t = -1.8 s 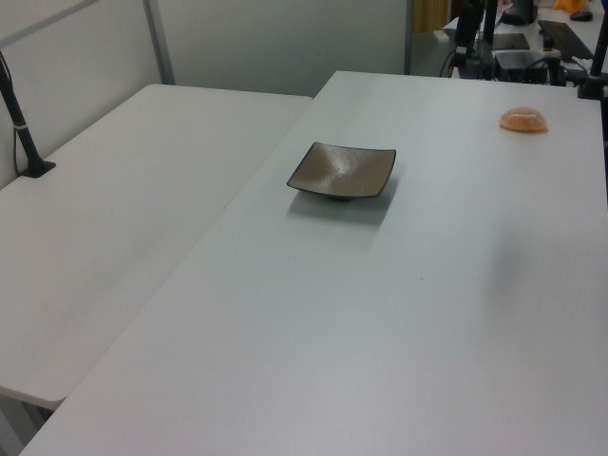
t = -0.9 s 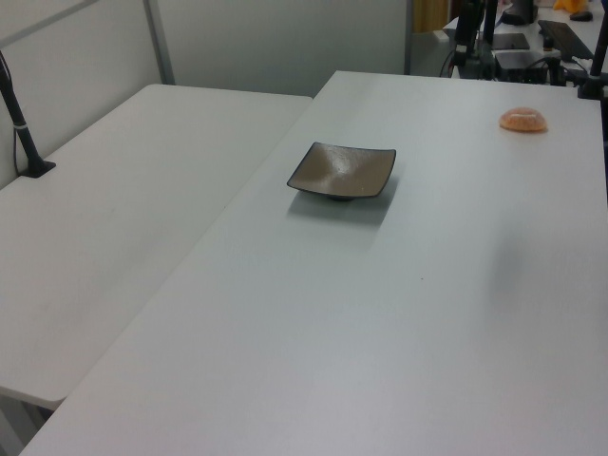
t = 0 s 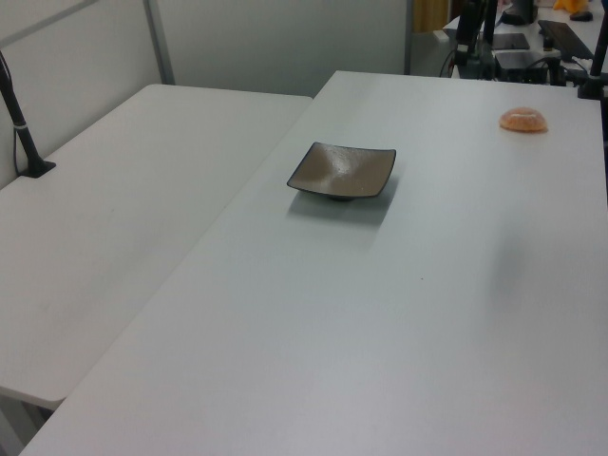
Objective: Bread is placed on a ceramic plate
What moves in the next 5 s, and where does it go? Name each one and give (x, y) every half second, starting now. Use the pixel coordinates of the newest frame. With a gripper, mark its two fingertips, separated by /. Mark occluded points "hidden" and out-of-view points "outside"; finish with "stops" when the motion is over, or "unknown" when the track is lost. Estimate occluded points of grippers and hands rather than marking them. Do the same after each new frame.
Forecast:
orange bread roll: (523, 120) (523, 120) (523, 120) (523, 120) (523, 120) (523, 120) (523, 120) (523, 120) (523, 120) (523, 113) (524, 87)
gripper: (467, 51)/(459, 64) (468, 50)/(459, 63) (484, 39)/(484, 52) (500, 39)/(502, 52) (514, 47)/(512, 62) (516, 75)/(512, 91) (523, 94)/(520, 112) (526, 108)/(524, 127) (523, 114)/(520, 130) (521, 118)/(520, 124) (523, 91)/(523, 96)

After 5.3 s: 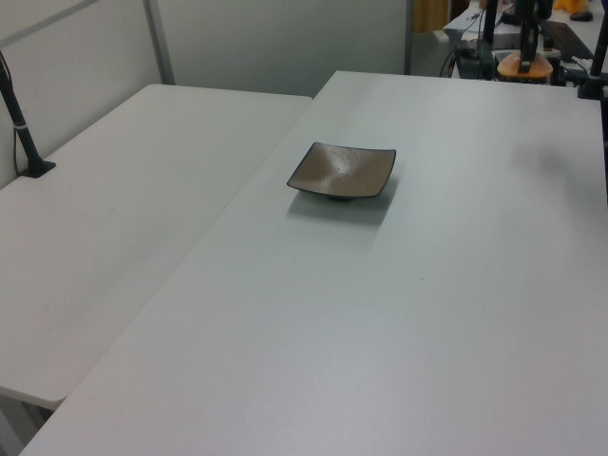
orange bread roll: (525, 66) (501, 55) (451, 63) (395, 97) (357, 135) (343, 156) (343, 167) (344, 174) stops
gripper: (523, 67)/(524, 72) (503, 52)/(504, 57) (452, 65)/(454, 70) (395, 97)/(394, 103) (354, 132)/(350, 139) (343, 154)/(339, 161) (346, 150)/(336, 169) (349, 116)/(339, 134) (408, 58)/(401, 72) (467, 31)/(455, 41) (467, 56)/(452, 67)

